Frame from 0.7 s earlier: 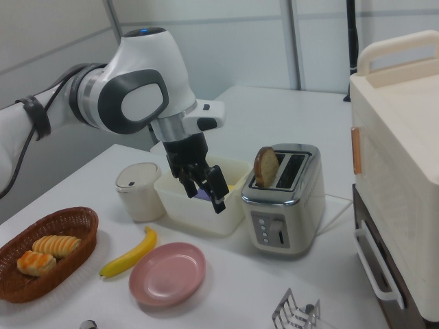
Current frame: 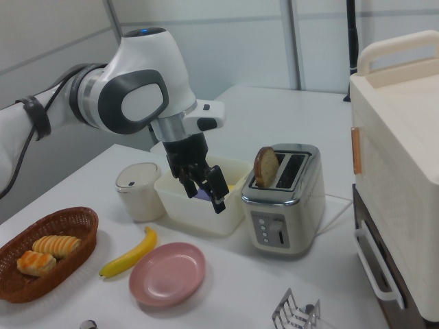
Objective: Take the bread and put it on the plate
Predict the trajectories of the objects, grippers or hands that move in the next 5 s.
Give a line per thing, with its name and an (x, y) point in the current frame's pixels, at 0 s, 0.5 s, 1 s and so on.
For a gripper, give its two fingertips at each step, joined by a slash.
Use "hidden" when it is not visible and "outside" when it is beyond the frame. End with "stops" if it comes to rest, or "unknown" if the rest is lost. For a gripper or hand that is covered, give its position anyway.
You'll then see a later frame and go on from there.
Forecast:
slice of bread: (267, 173) (267, 173) (267, 173) (267, 173) (267, 173) (267, 173) (266, 168) (264, 147) (256, 137) (218, 175) (180, 213)
gripper: (221, 210)/(196, 196) (221, 210)/(196, 197) (222, 211)/(196, 198) (249, 185)/(223, 173) (269, 171)/(242, 161) (266, 167)/(241, 159) (268, 166)/(254, 163) (264, 149)/(261, 149) (250, 107)/(247, 107) (211, 134)/(208, 133) (180, 193)/(177, 191)

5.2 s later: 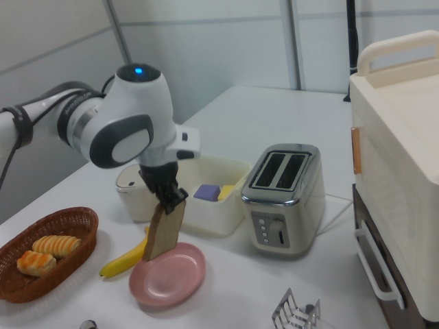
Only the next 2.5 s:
slice of bread: (165, 229) (143, 241) (132, 253) (141, 261) (143, 263) (145, 265)
yellow banana: (132, 256) (132, 256) (130, 253) (128, 245) stops
gripper: (171, 210)/(169, 208) (149, 219)/(146, 216) (142, 237)/(140, 234) (161, 240)/(145, 220) (164, 239)/(147, 217) (179, 231)/(153, 214)

